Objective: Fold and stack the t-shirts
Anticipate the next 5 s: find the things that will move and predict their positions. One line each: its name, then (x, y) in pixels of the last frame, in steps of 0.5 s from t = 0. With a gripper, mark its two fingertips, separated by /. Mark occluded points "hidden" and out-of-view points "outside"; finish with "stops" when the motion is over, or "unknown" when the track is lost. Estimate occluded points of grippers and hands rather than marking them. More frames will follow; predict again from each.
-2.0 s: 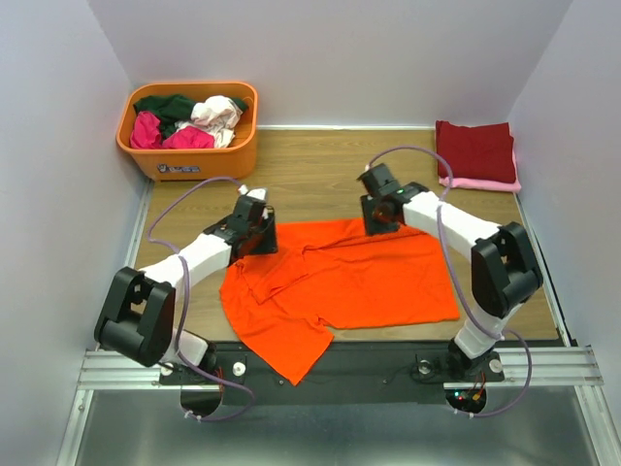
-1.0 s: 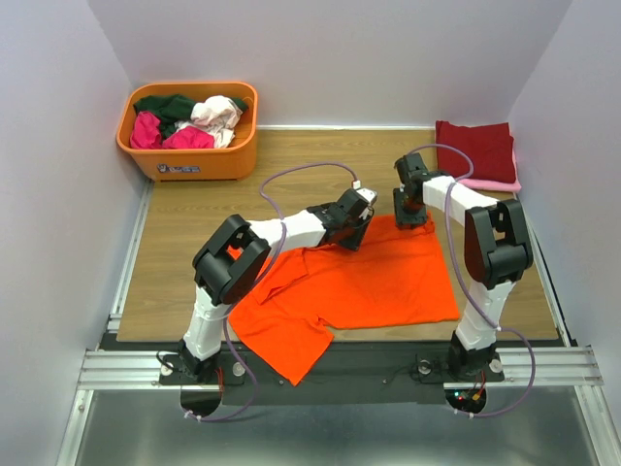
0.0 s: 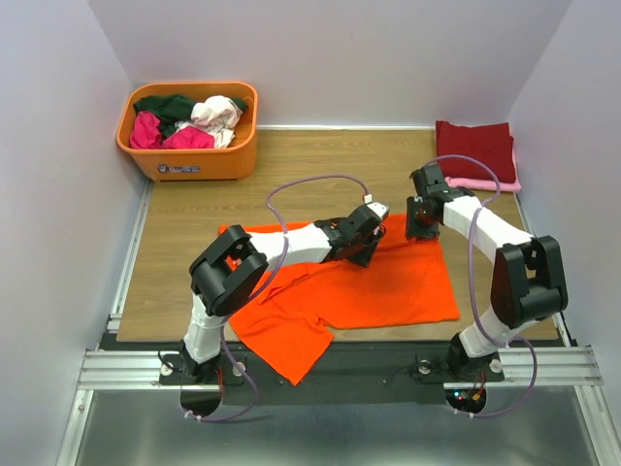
orange t-shirt: (328, 284) (328, 284) (328, 284) (328, 284) (329, 282) (329, 282) (329, 268) (329, 249) (329, 243) stops
robot's left gripper: (359, 255)/(369, 260) (277, 228)/(289, 227) (231, 234)/(242, 230) (222, 235)/(231, 231) (221, 223)/(232, 218) (245, 228)/(261, 223) (247, 231)/(263, 227) (248, 204)/(265, 201) (231, 229)/(252, 223) (225, 271)/(238, 264) (229, 276)/(238, 271)
robot's right gripper: (410, 238)/(417, 238) (425, 231)/(429, 233) (426, 222)/(430, 224) (416, 215)/(420, 217) (428, 213)/(431, 215) (406, 217)/(417, 220) (407, 219)/(421, 221) (404, 194)/(419, 197) (421, 210)/(441, 216) (438, 247)/(457, 257) (439, 246)/(458, 256)

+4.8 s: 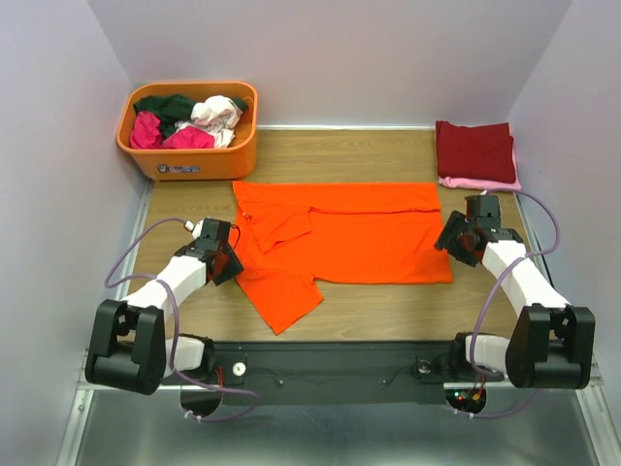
orange t-shirt: (329, 243) (329, 243) (329, 243) (329, 244) (329, 244) (329, 244) (330, 244) (328, 239) (328, 234) stops
robot's left gripper: (229, 276)/(238, 271) (233, 277)/(241, 272) (239, 277)/(239, 277) (237, 278)/(237, 278) (237, 278)/(237, 278) (237, 278)/(237, 278) (234, 274)/(234, 274) (230, 265)/(230, 265) (231, 253)/(231, 253) (232, 249)/(232, 249) (231, 242)/(231, 242)
robot's right gripper: (438, 247)/(457, 257) (440, 250)/(457, 260) (441, 263)/(454, 271) (441, 273)/(453, 281) (445, 276)/(455, 284) (447, 282)/(451, 285) (451, 281)/(451, 281) (455, 252)/(455, 252) (451, 245)/(451, 245) (449, 237)/(449, 237) (446, 235)/(446, 235)

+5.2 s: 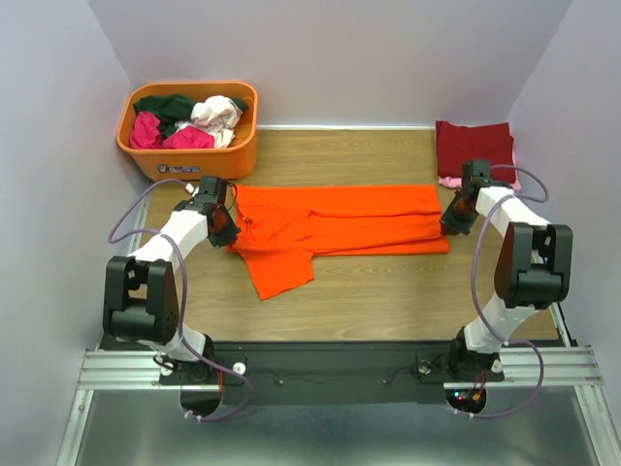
robot's left gripper: (232, 241)/(232, 241) (227, 242)/(236, 237) (214, 253)/(237, 240) (246, 292)/(265, 282) (258, 291)/(265, 287) (260, 280)/(260, 280) (266, 232)/(266, 232) (265, 204)/(265, 204) (269, 202)/(269, 202) (261, 194)/(283, 191) (236, 206)/(245, 203)
robot's right gripper: (445, 233)/(445, 233) (434, 230)/(445, 237) (371, 225)/(395, 230) (314, 276)/(331, 276) (303, 275)/(311, 275) (306, 271)/(306, 271) (305, 229)/(305, 229) (303, 219)/(303, 219) (305, 218)/(306, 218) (305, 212)/(325, 213) (292, 210)/(313, 195)

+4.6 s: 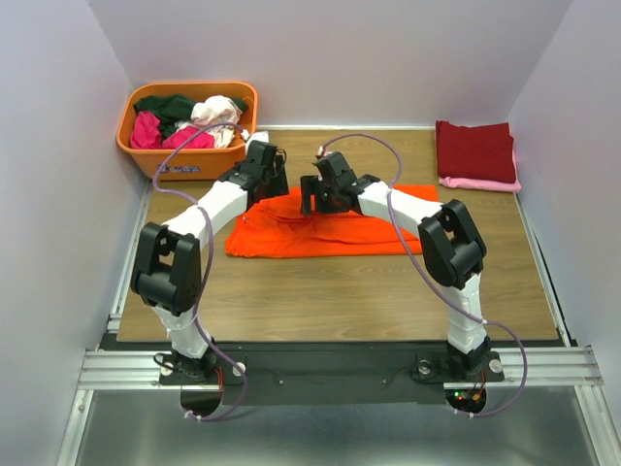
robot's left gripper: (256, 191)/(280, 187) (239, 220)/(247, 216) (242, 239)/(249, 237) (241, 243)/(247, 240) (239, 243)/(247, 240) (253, 229)/(271, 225) (326, 240)/(342, 243) (337, 244)/(352, 247) (337, 244)/(353, 246) (335, 243)/(350, 245) (331, 244)/(347, 245)
robot's right gripper: (303, 211)/(327, 209) (283, 214)/(303, 196) (289, 230)/(305, 210) (299, 209)/(318, 191) (333, 188)/(355, 178) (385, 213)/(411, 208) (413, 225)/(434, 230) (412, 231)/(433, 242) (408, 227)/(427, 240) (405, 226)/(424, 239) (404, 217)/(421, 232)

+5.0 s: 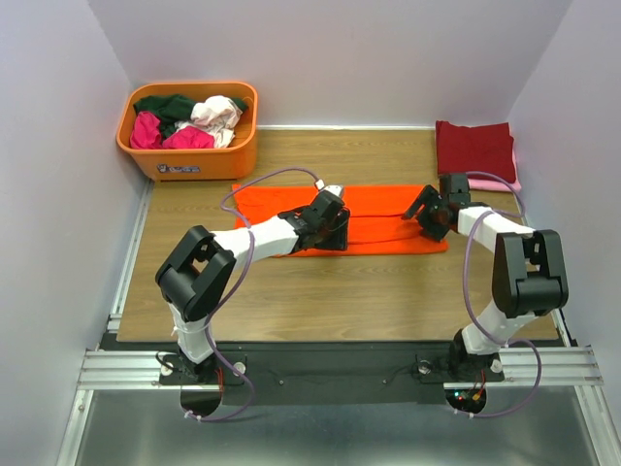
robot's left gripper: (331, 244)/(347, 245) (328, 247)/(344, 249) (337, 239)/(348, 240) (332, 239)/(343, 239) (308, 228)/(321, 227) (278, 243)/(291, 241) (262, 248)/(275, 245) (242, 244)/(246, 243) (231, 244)/(232, 244) (220, 242)/(233, 235) (252, 223)/(268, 219)
robot's right gripper: (404, 217)/(421, 232) (402, 194)/(419, 209) (397, 211)/(414, 223) (372, 221)/(389, 232) (364, 226)/(381, 238) (356, 217)/(372, 230) (352, 206)/(368, 218) (413, 212)/(419, 217) (435, 245)/(436, 247) (433, 235)/(441, 241) (406, 234)/(420, 238)

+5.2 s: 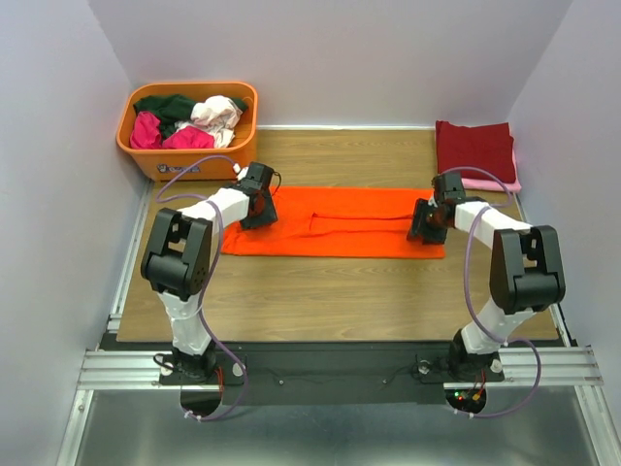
orange t-shirt: (334, 222) (336, 238) (350, 253) (360, 249) (360, 249) (360, 249) (358, 242) (356, 224) stops
robot's left gripper: (253, 226)/(269, 222) (254, 218)/(269, 215) (296, 191)/(311, 192) (308, 172)/(329, 176) (236, 125)/(268, 121) (210, 231)/(240, 226) (208, 230)/(238, 224) (216, 232)/(245, 227) (273, 257)/(296, 253) (326, 288)/(344, 286) (326, 303)/(341, 302)
robot's right gripper: (408, 239)/(422, 243) (379, 281)/(402, 287) (358, 325)/(382, 330) (333, 300)/(358, 300) (336, 217)/(350, 214) (321, 190)/(335, 185) (310, 185)/(327, 180) (320, 156)/(340, 159) (358, 162)/(382, 165) (402, 250)/(420, 253) (404, 269)/(420, 273)

